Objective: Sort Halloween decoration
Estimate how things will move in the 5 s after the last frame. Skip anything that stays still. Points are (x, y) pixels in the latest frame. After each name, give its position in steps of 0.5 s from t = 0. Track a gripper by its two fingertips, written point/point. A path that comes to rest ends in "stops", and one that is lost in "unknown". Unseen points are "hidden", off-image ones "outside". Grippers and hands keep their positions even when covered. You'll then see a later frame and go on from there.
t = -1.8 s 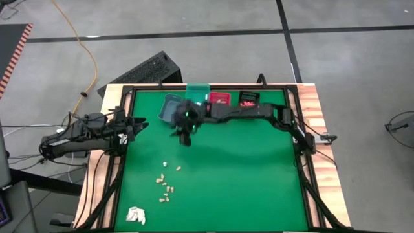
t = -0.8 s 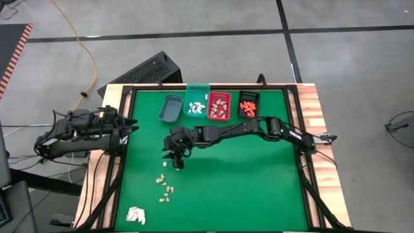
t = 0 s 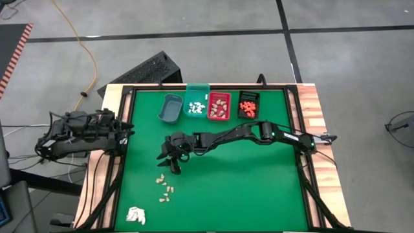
small white ghost decoration: hidden (165, 164) (161, 168) (158, 171) (156, 173) (156, 173) (156, 173) (156, 173) (156, 173) hidden (170, 177)
robot's left gripper: (134, 127)/(135, 132) (134, 127)/(135, 132) (133, 125)/(135, 131) (133, 124)/(135, 130) (133, 124)/(135, 129) (139, 134)/(140, 136) (147, 152)/(147, 152) (147, 171)/(147, 171) (151, 175)/(151, 175) (157, 176)/(157, 176) (187, 147)/(187, 147)
robot's right gripper: (158, 166)/(157, 160) (162, 168)/(161, 162) (164, 170)/(163, 164) (161, 168)/(161, 162) (156, 166)/(155, 160) (159, 136)/(159, 131) (189, 93)/(189, 91) (190, 92)/(190, 91) (190, 93)/(190, 92) (190, 94)/(190, 93) (189, 99)/(189, 98)

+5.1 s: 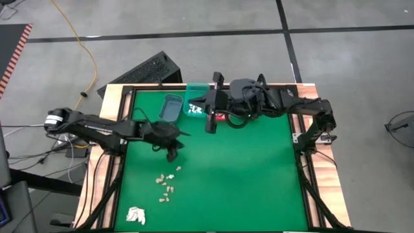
small white ghost decoration: (170, 177) (170, 177) (170, 177) (170, 177) (170, 177) hidden (186, 162) stops
small beige decoration: (179, 168) (179, 168) (179, 168) (179, 168) (179, 168) (179, 168) hidden hidden hidden (193, 144) hidden
robot's left gripper: (182, 147)/(182, 147) (161, 170)/(161, 170) (165, 178)/(165, 178) (186, 171)/(186, 171) (165, 175)/(165, 175) (170, 180)/(170, 180) (187, 164)/(187, 164) (192, 157)/(192, 157) (164, 127)/(164, 127) (149, 122)/(149, 122) (149, 121)/(149, 121)
robot's right gripper: (190, 101)/(190, 100) (191, 104)/(191, 103) (190, 107)/(190, 106) (190, 110)/(190, 109) (190, 111)/(191, 110) (191, 108)/(191, 107) (191, 109)/(191, 108) (204, 109)/(204, 109) (209, 120)/(209, 120) (220, 116)/(220, 116) (200, 147)/(200, 144)

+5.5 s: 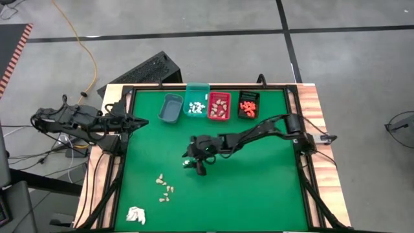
small white ghost decoration: (186, 162) (186, 162) (186, 162) (185, 160) (184, 146) (186, 123) (192, 111) (196, 104) stops
robot's right gripper: (184, 167)/(183, 157) (186, 167)/(184, 157) (188, 168)/(186, 160) (188, 162)/(188, 159) (183, 151)/(183, 151) (188, 113)/(188, 113) (199, 95)/(199, 95) (200, 94)/(202, 92) (198, 98)/(201, 95) (189, 117)/(190, 111) (185, 143)/(187, 137)

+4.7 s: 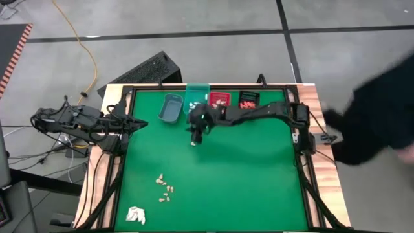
small beige decoration: (193, 144) (193, 144) (193, 144) hidden hidden hidden hidden (213, 198) (230, 195) (241, 193) (242, 191)
robot's left gripper: (148, 124)/(148, 124) (148, 124)/(148, 124) (149, 124)/(149, 124) (154, 128)/(154, 128) (156, 131)/(156, 131) stops
robot's right gripper: (185, 129)/(187, 123) (186, 144)/(187, 138) (189, 143)/(190, 138) (189, 142)/(191, 137) (188, 149)/(190, 144) (192, 155)/(194, 153) (189, 146)/(190, 145) (183, 124)/(184, 123) (210, 139)/(210, 139) (257, 154)/(257, 154) (237, 174)/(238, 174)

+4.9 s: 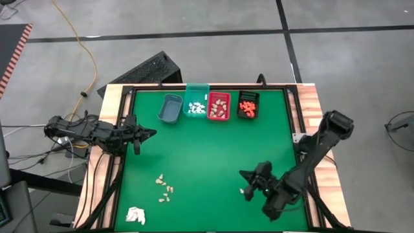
robot's right gripper: (240, 172)/(240, 172) (233, 188)/(237, 180) (241, 194)/(245, 187) (236, 190)/(240, 184) (238, 189)/(240, 186) (232, 179)/(233, 178) (199, 149)/(201, 148) (182, 108)/(184, 106) (166, 100)/(167, 99) (164, 102)/(168, 97) (188, 131)/(188, 125)

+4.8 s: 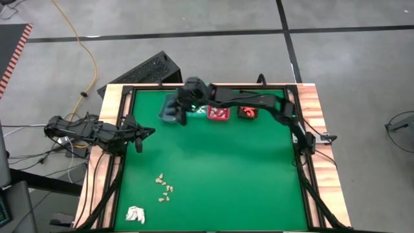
robot's right gripper: (166, 113)/(168, 107) (206, 141)/(205, 136) (186, 161)/(186, 155) (165, 178)/(164, 169) (155, 183)/(154, 172) (160, 187)/(159, 176) (160, 183)/(159, 172) (157, 169)/(158, 159) (163, 171)/(164, 162) (167, 171)/(167, 168) (162, 159)/(163, 158)

